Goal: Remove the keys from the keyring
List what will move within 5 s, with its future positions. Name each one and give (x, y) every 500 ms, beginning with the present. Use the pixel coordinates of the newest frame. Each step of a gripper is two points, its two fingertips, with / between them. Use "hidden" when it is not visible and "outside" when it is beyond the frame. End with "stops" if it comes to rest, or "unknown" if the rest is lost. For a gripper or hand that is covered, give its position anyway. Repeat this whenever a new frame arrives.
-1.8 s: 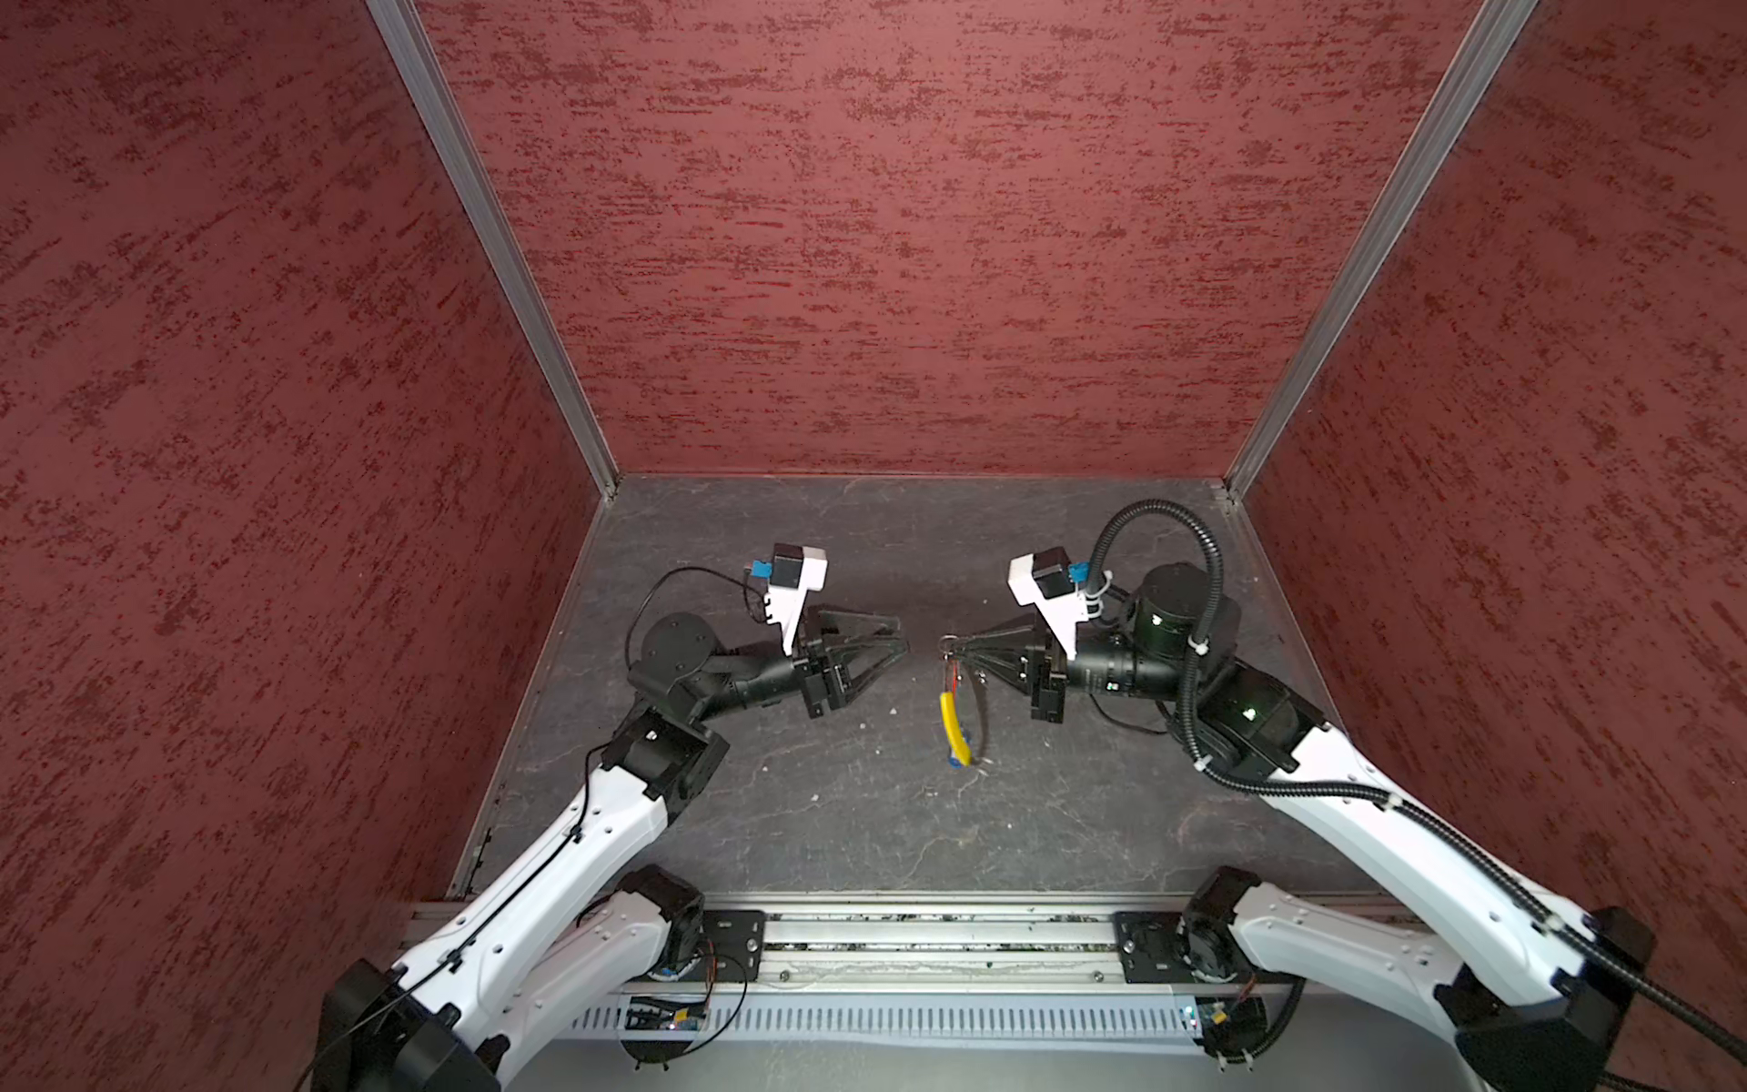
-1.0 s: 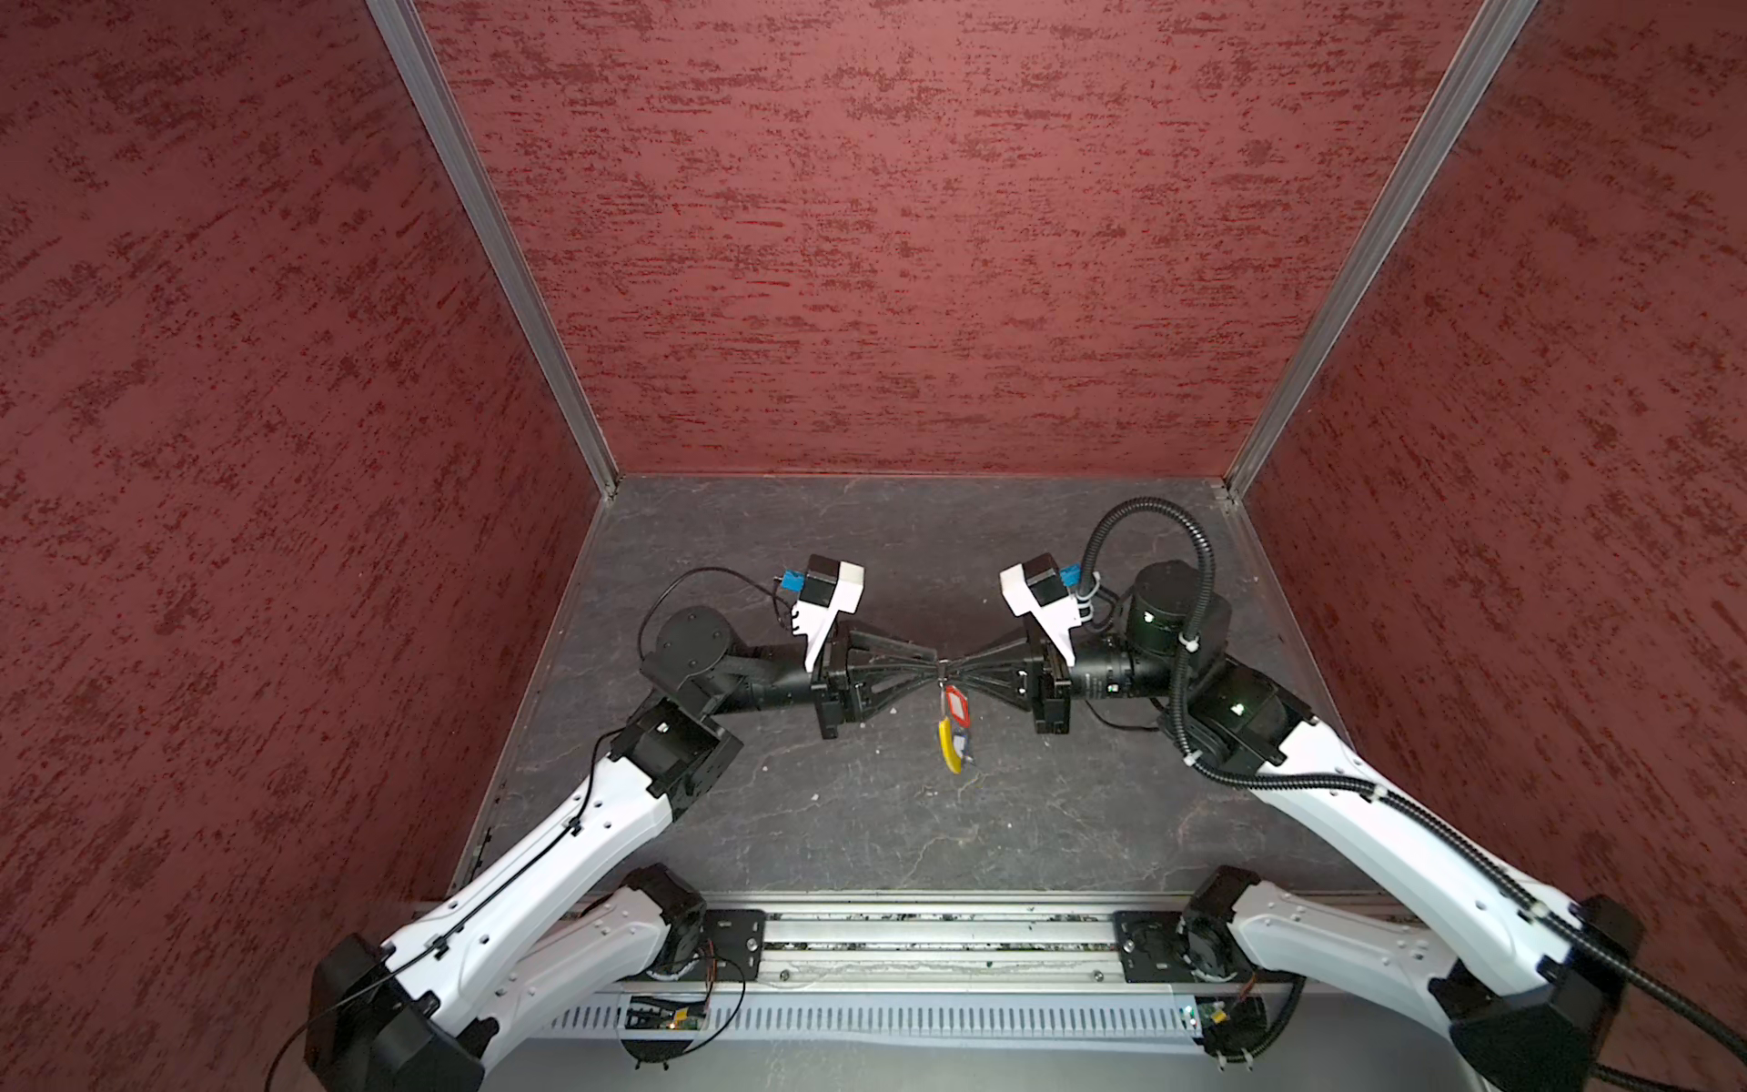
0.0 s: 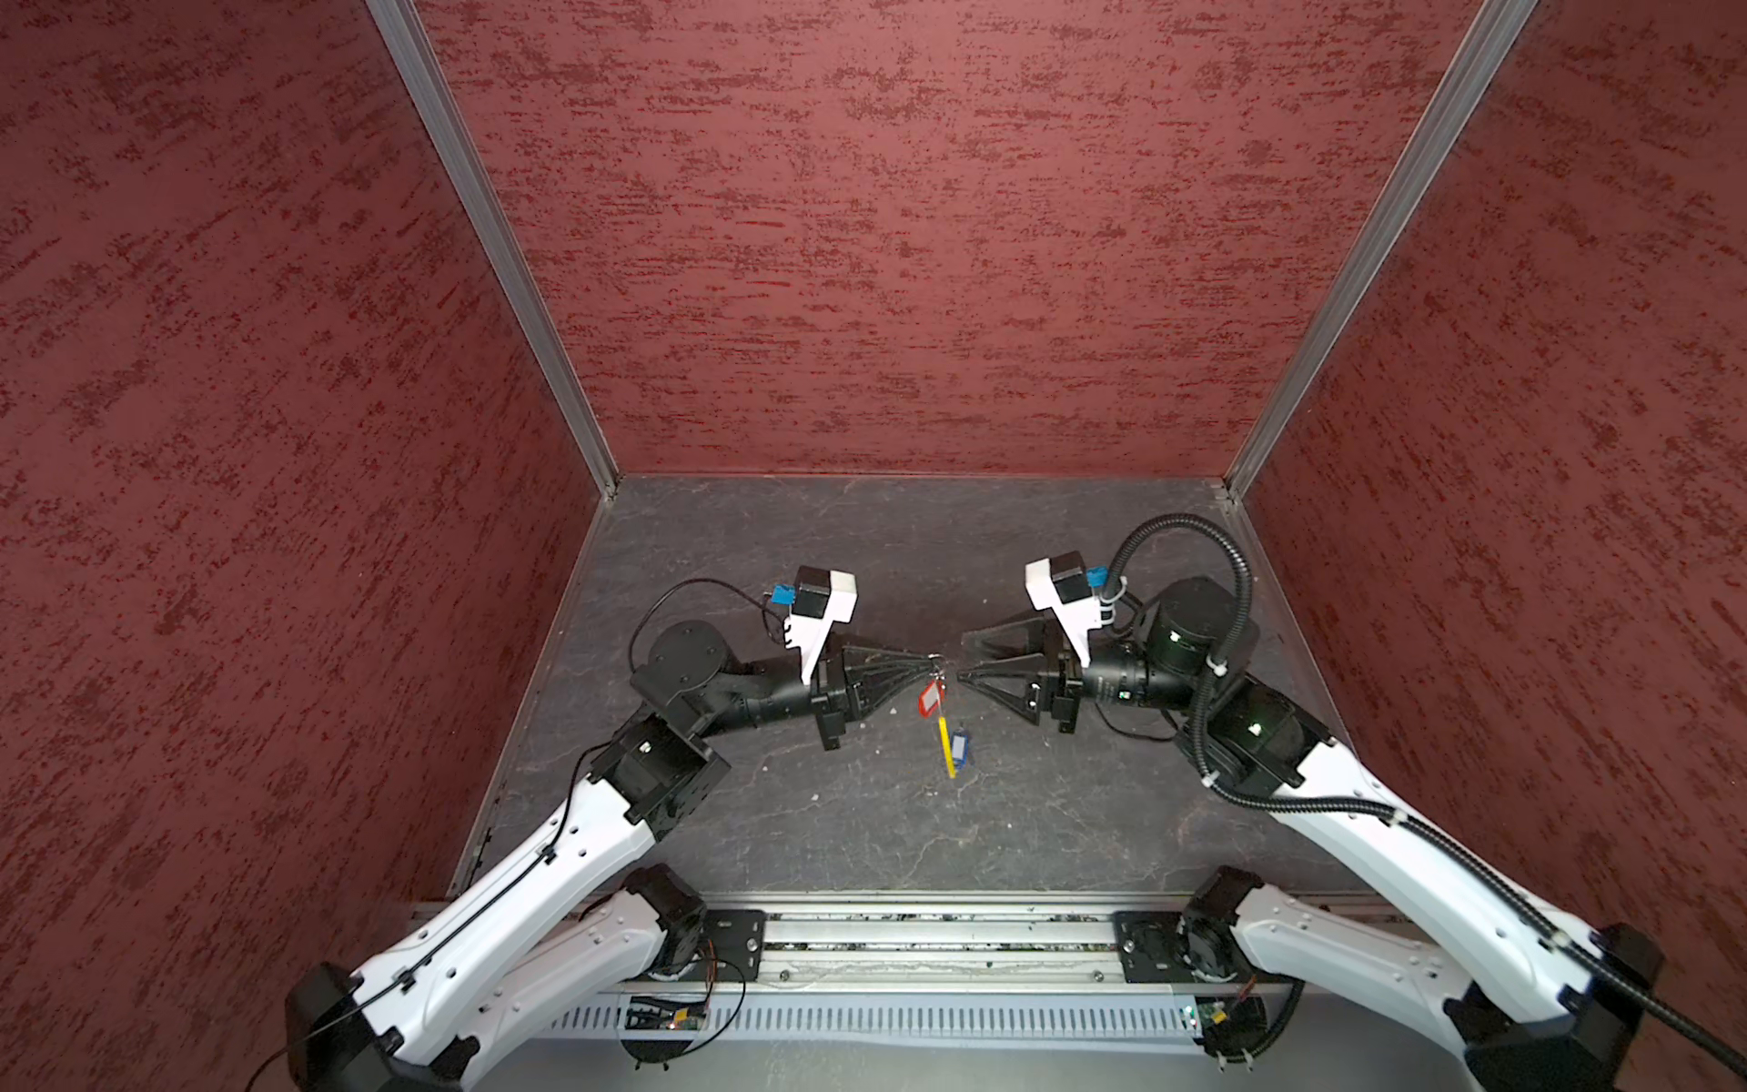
robot's right gripper: (959, 673)/(962, 641) (962, 665)/(968, 633) (944, 689)/(950, 653) (924, 695)/(931, 663) (922, 685)/(924, 673) (926, 682)/(926, 681) (936, 667)/(936, 666) (932, 671)/(932, 670) (930, 683)/(930, 682) (925, 688)/(925, 687) (930, 700)/(935, 670)

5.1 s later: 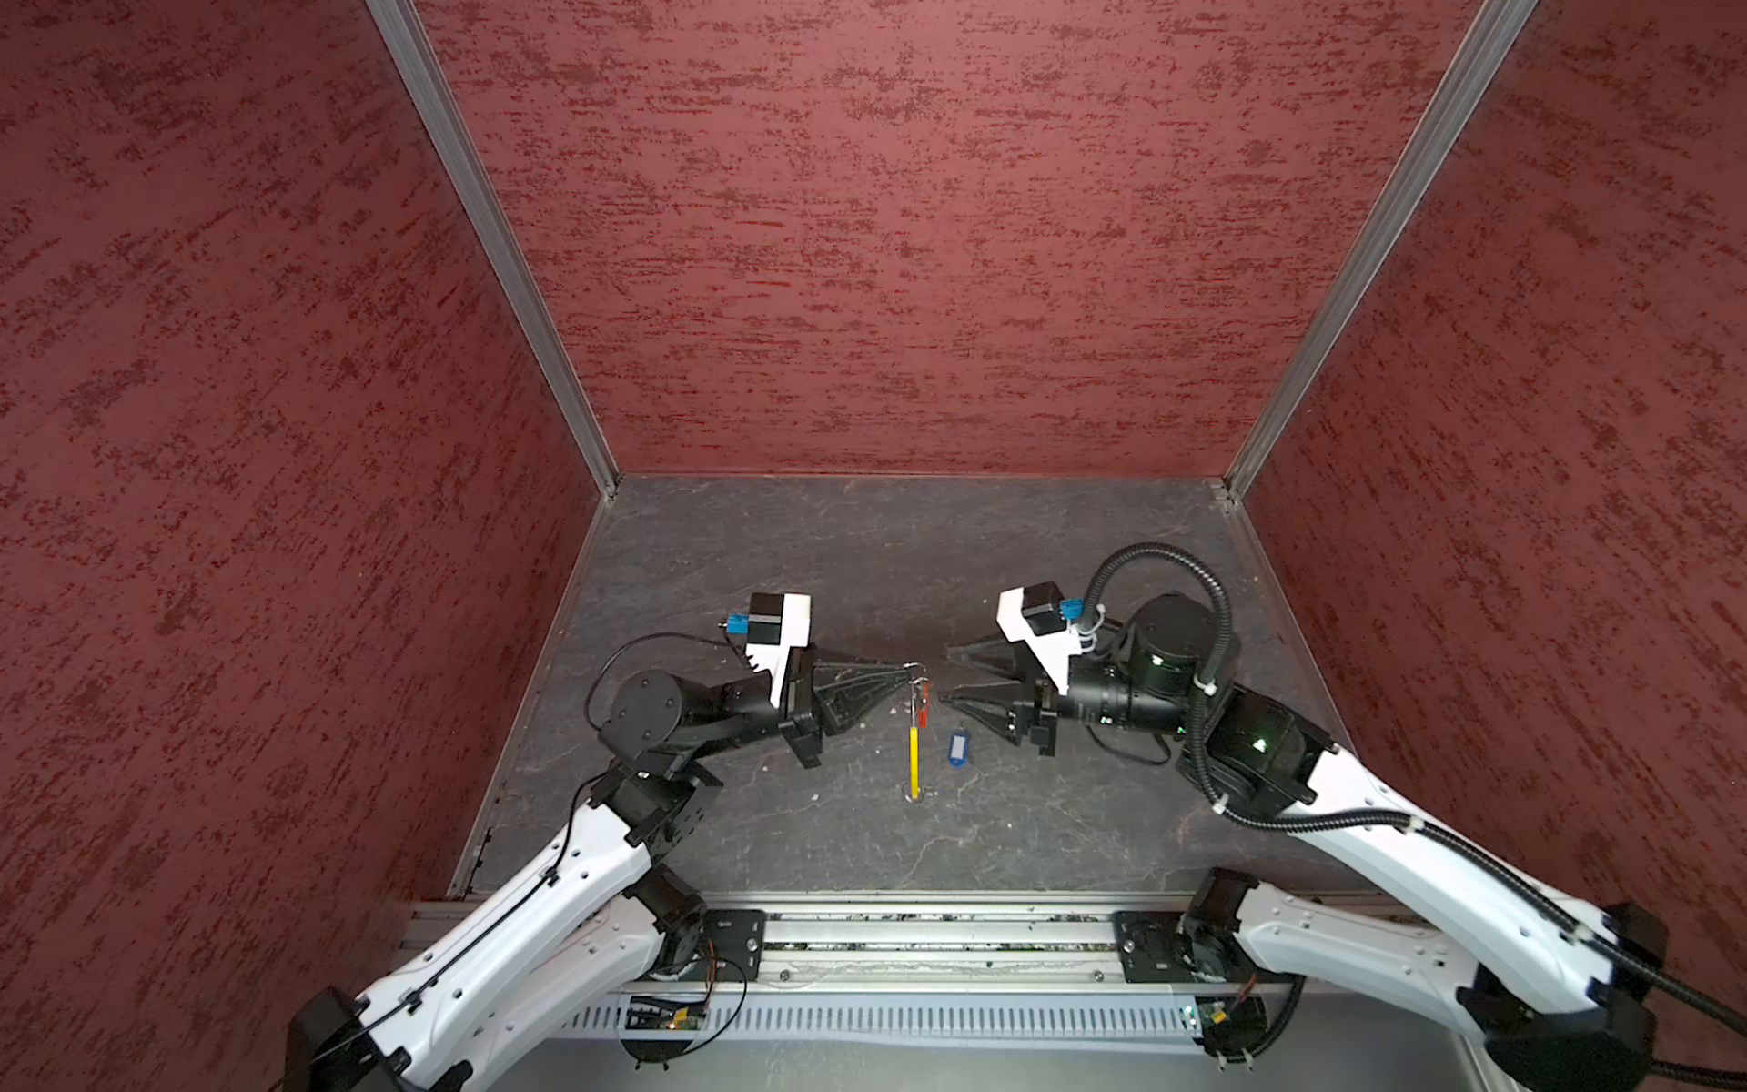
robot's right gripper: (939, 695)/(947, 657) (942, 671)/(947, 628) (924, 678)/(924, 657) (921, 678)/(921, 671) (918, 683)/(918, 682) (922, 686)/(922, 686) (925, 695)/(925, 695) (925, 696)/(925, 696) (922, 696)/(924, 680) (932, 717)/(937, 675) (916, 726)/(921, 682)

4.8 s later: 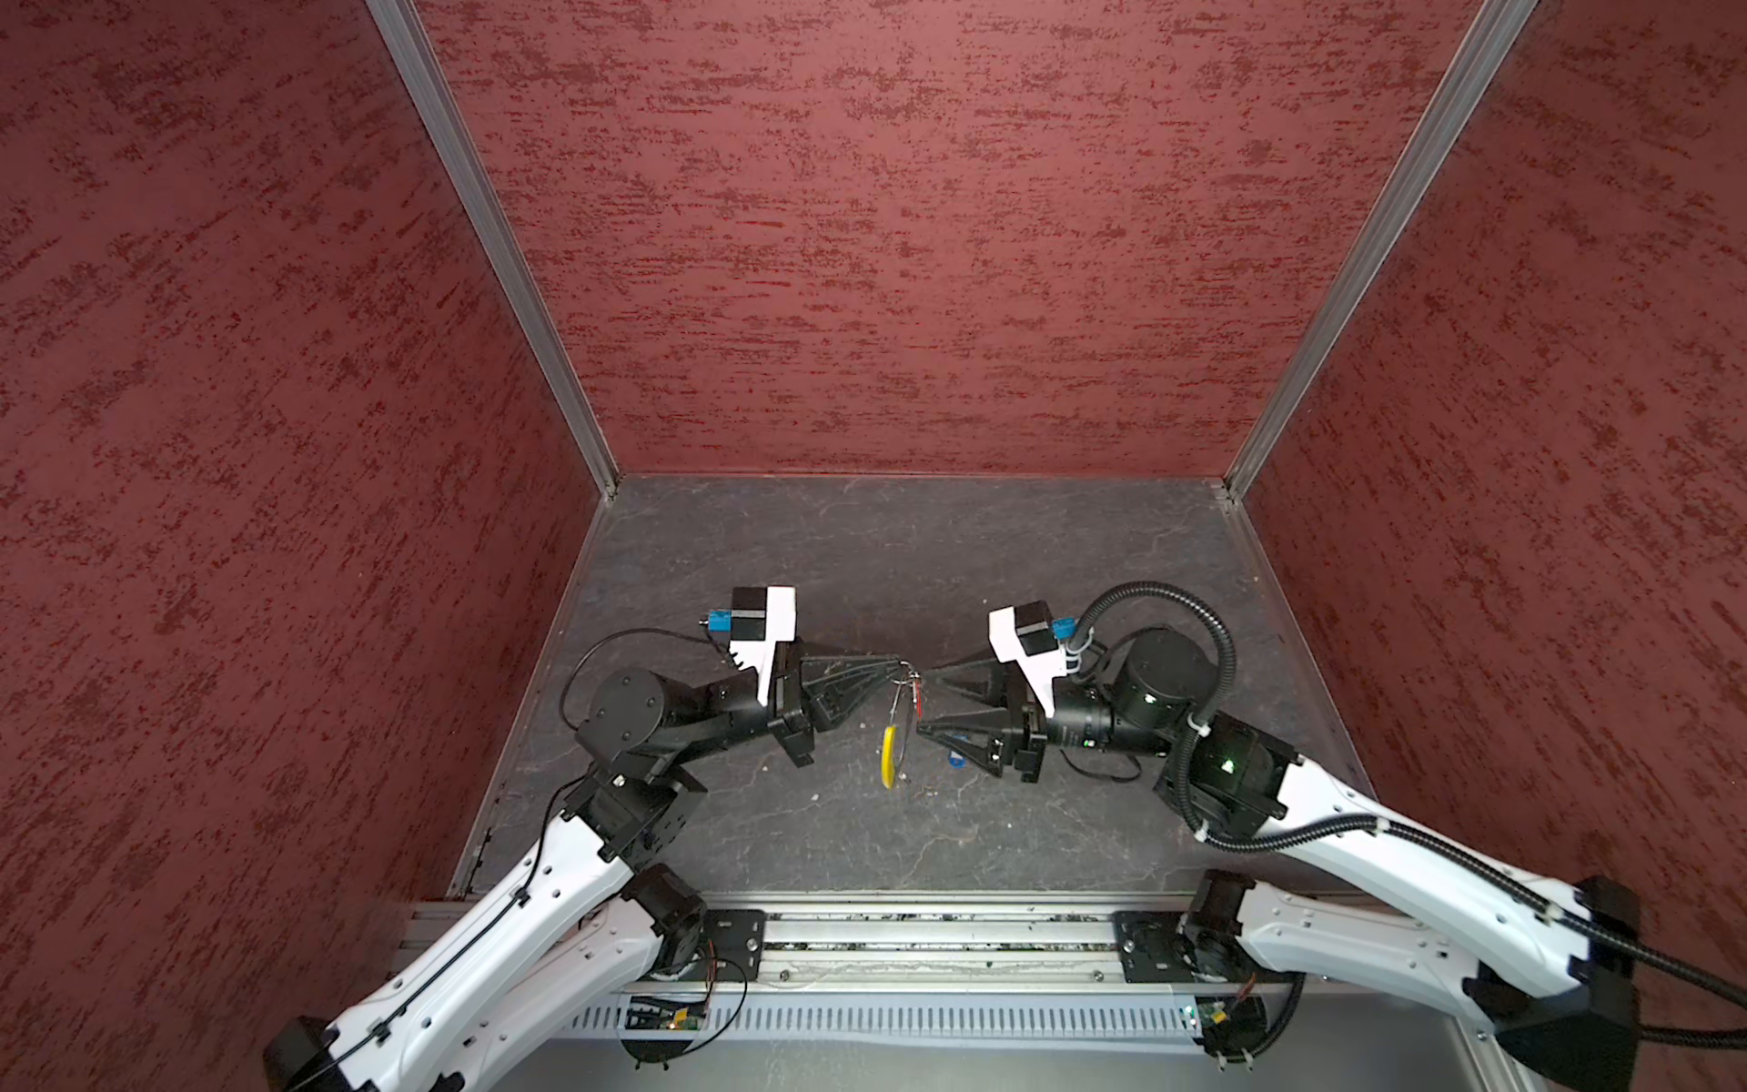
robot's right gripper: (916, 727)/(921, 682) (926, 710)/(929, 677) (910, 718)/(916, 671) (897, 702)/(906, 668) (907, 684)/(908, 682) (901, 693)/(902, 691) (893, 714)/(900, 696) (937, 712)/(950, 661) (913, 706)/(914, 684) stops

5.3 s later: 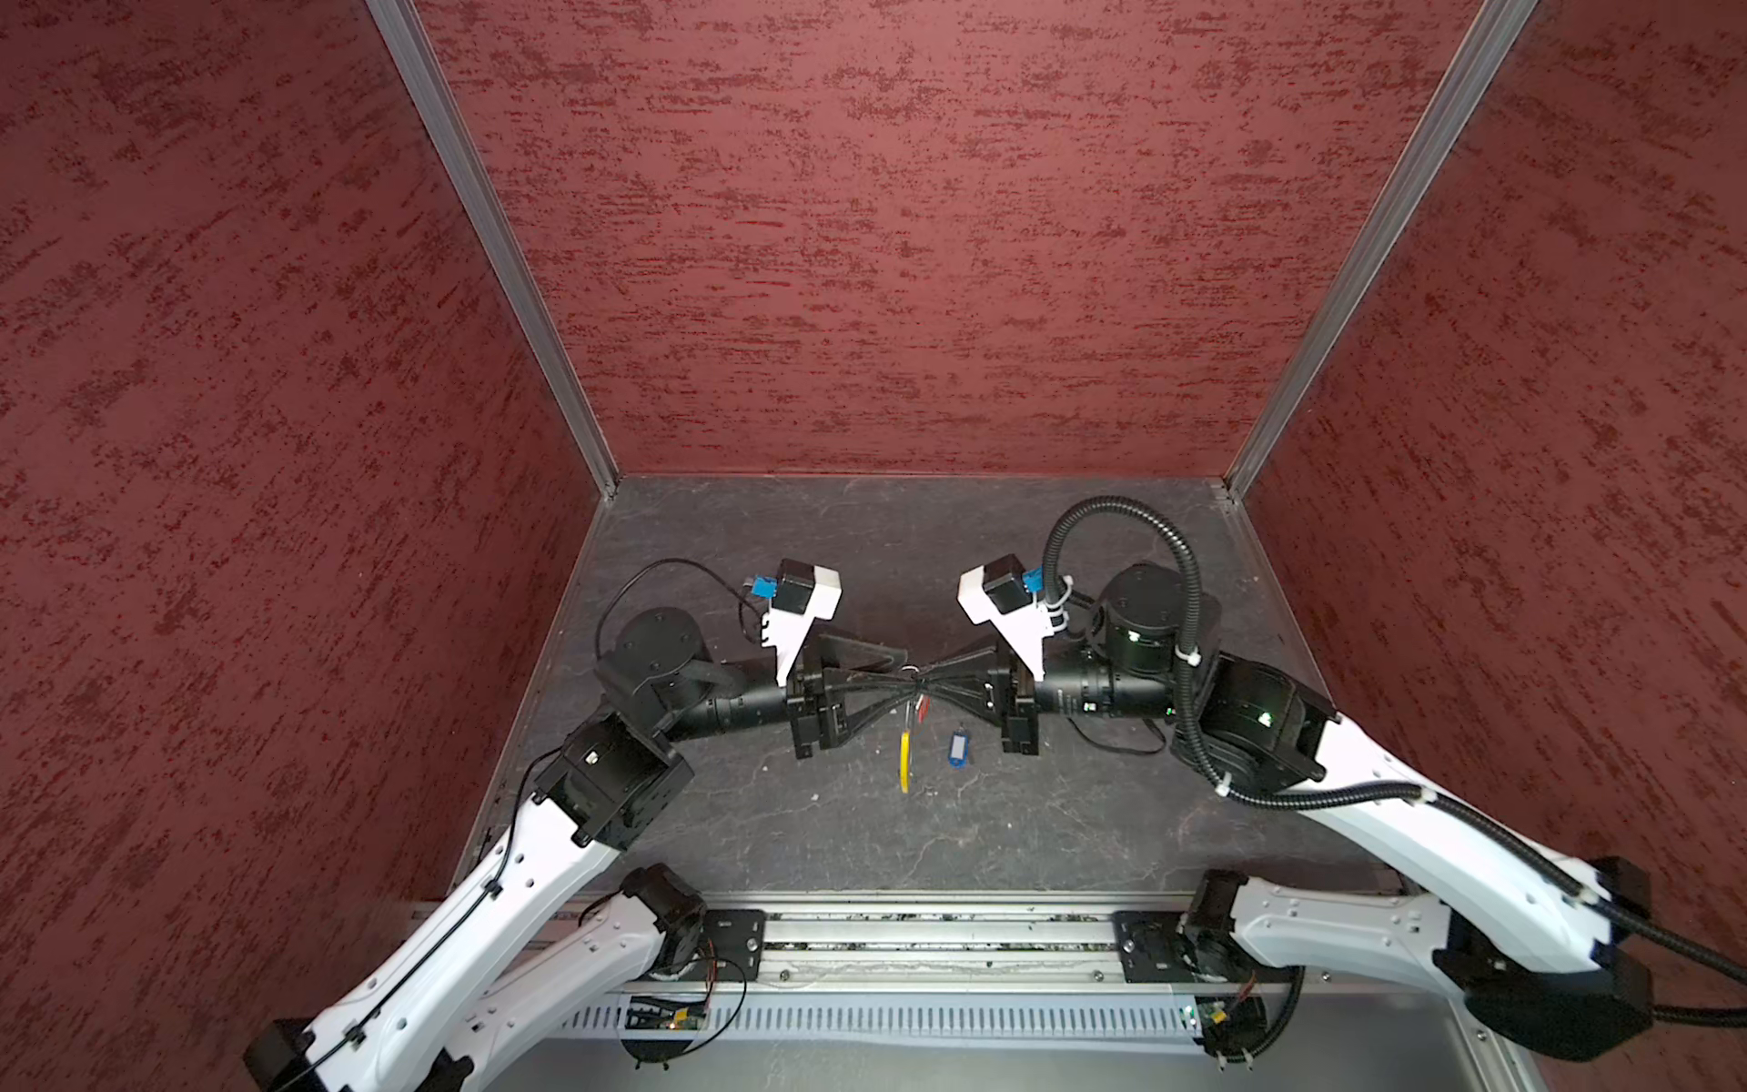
large metal keyring with yellow sleeve: (909, 732) (898, 723) (906, 728) (913, 733) (908, 723) (900, 710) (903, 699) (923, 694) (916, 682) (893, 682) (895, 696)
key with red tag: (920, 704) (923, 710) (923, 710) (923, 710) (923, 695) (923, 677) (924, 662) (928, 651) (919, 652) (909, 658) (912, 674)
robot's left gripper: (907, 658)/(914, 687) (900, 665)/(904, 683) (908, 678)/(909, 683) (916, 680)/(916, 680) (905, 661)/(905, 662) (912, 647)/(913, 647) (909, 642)/(909, 642) stops
robot's right gripper: (912, 682)/(913, 682) (915, 688)/(915, 688) (913, 688)/(913, 688) (913, 694)/(919, 677) (936, 695)/(948, 655) (917, 685)/(930, 641) (917, 671)/(929, 640) (919, 666)/(923, 655) (914, 666)/(915, 665) (902, 672)/(902, 671) (934, 676)/(957, 632)

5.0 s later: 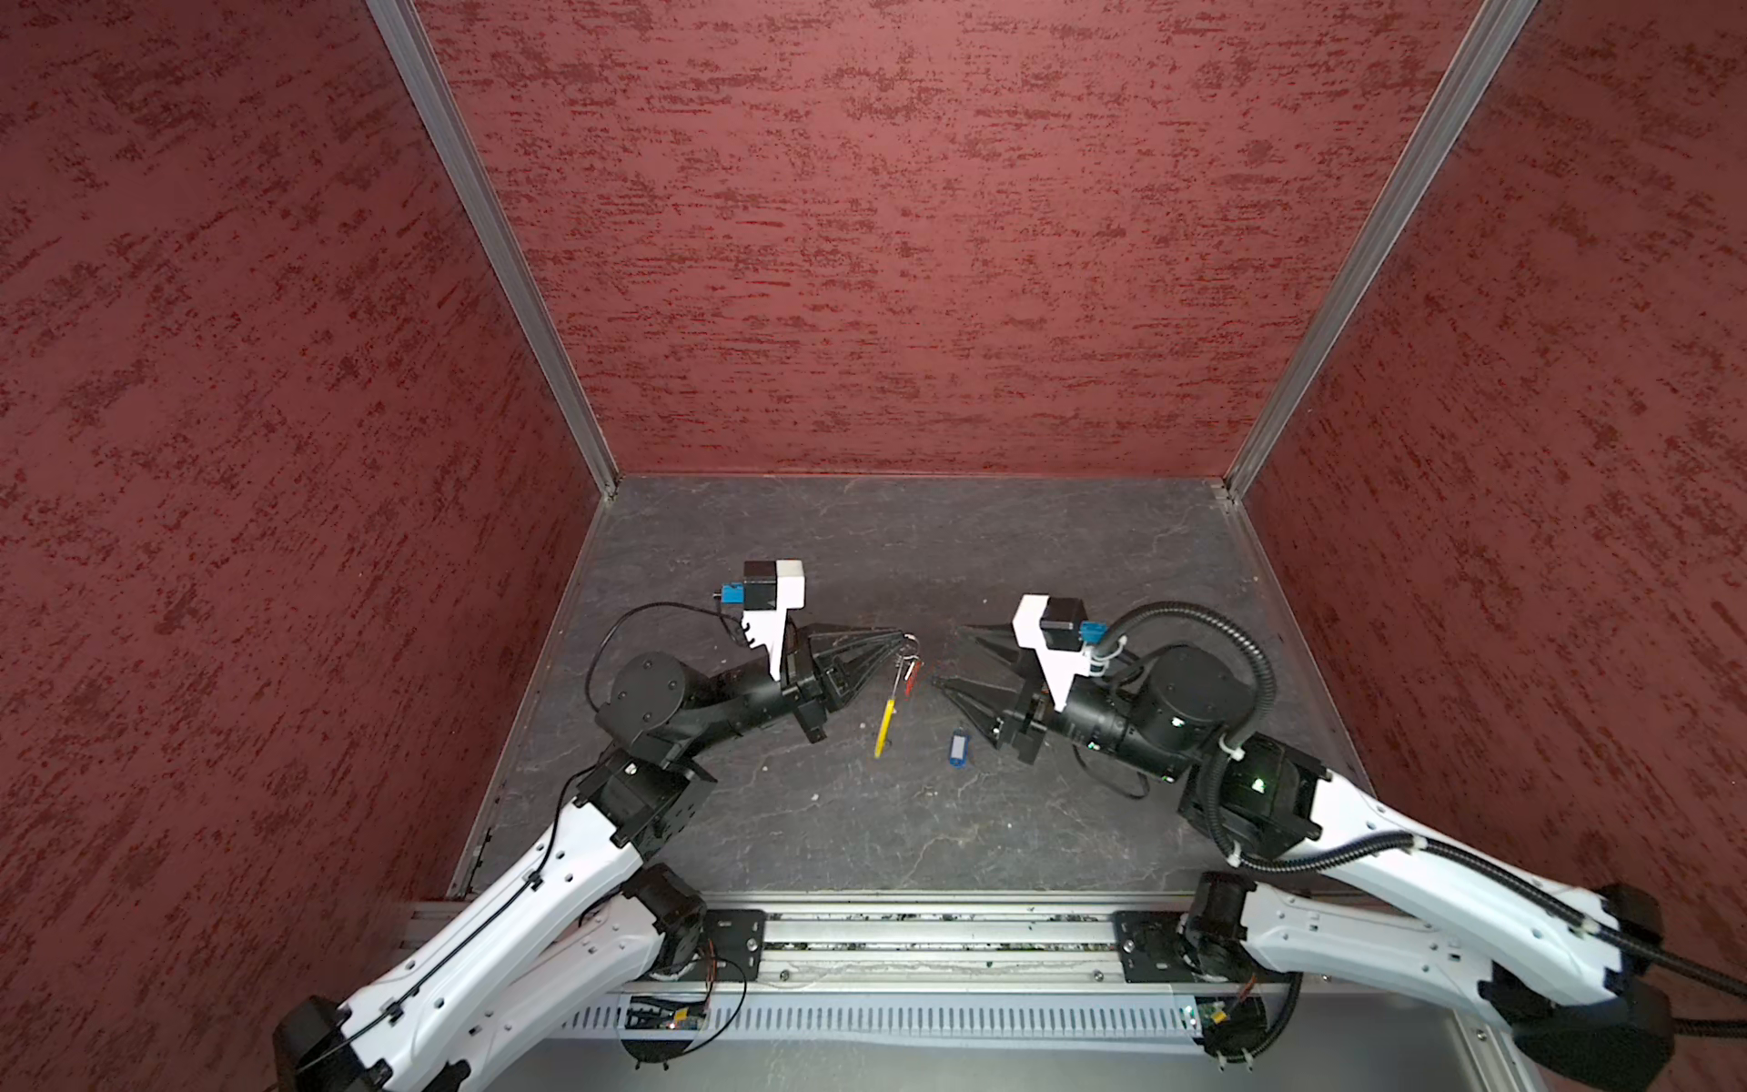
large metal keyring with yellow sleeve: (895, 696) (909, 710) (912, 710) (906, 699) (912, 707) (917, 718) (925, 715) (923, 710) (917, 726) stops
key with red tag: (912, 674) (909, 680) (909, 680) (912, 682) (920, 693) (939, 693) stops
robot's left gripper: (902, 635)/(902, 636) (898, 639)/(898, 639) (899, 642)/(899, 642) (901, 641)/(901, 641) (896, 626)/(920, 682) (877, 615)/(910, 662) (827, 598)/(868, 609) (846, 599)/(880, 621) (908, 649)/(923, 672) (923, 668)/(930, 679) (928, 674)/(928, 674)
robot's right gripper: (934, 676)/(957, 632) (919, 677)/(921, 641) (911, 663)/(911, 650) (909, 657)/(909, 657) (921, 666)/(921, 666) (935, 673)/(935, 673) stops

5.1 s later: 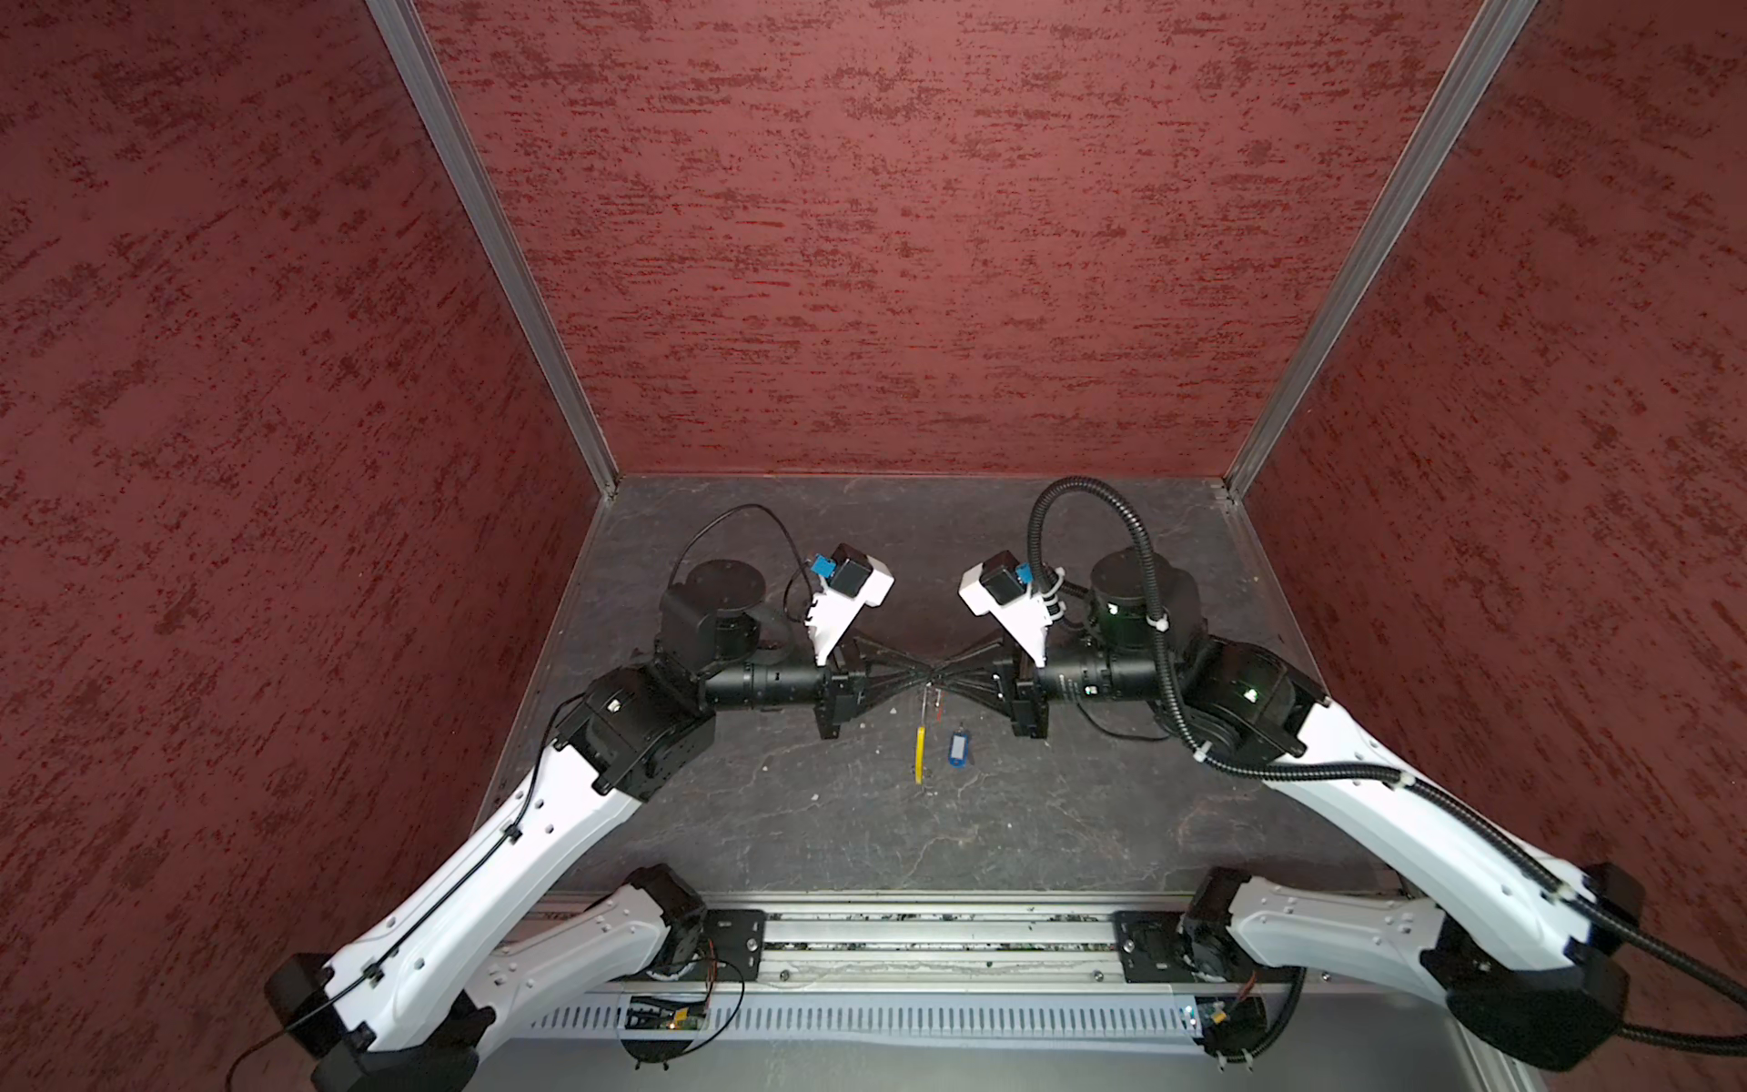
robot's right gripper: (930, 680)/(931, 676) (960, 680)/(967, 639) (950, 679)/(953, 640) (938, 682)/(938, 663) (933, 679)/(933, 679) (916, 680)/(916, 680) (917, 684)/(918, 679) (951, 693)/(960, 652) (924, 677)/(929, 640) (912, 686)/(913, 668) (915, 675)/(915, 675)

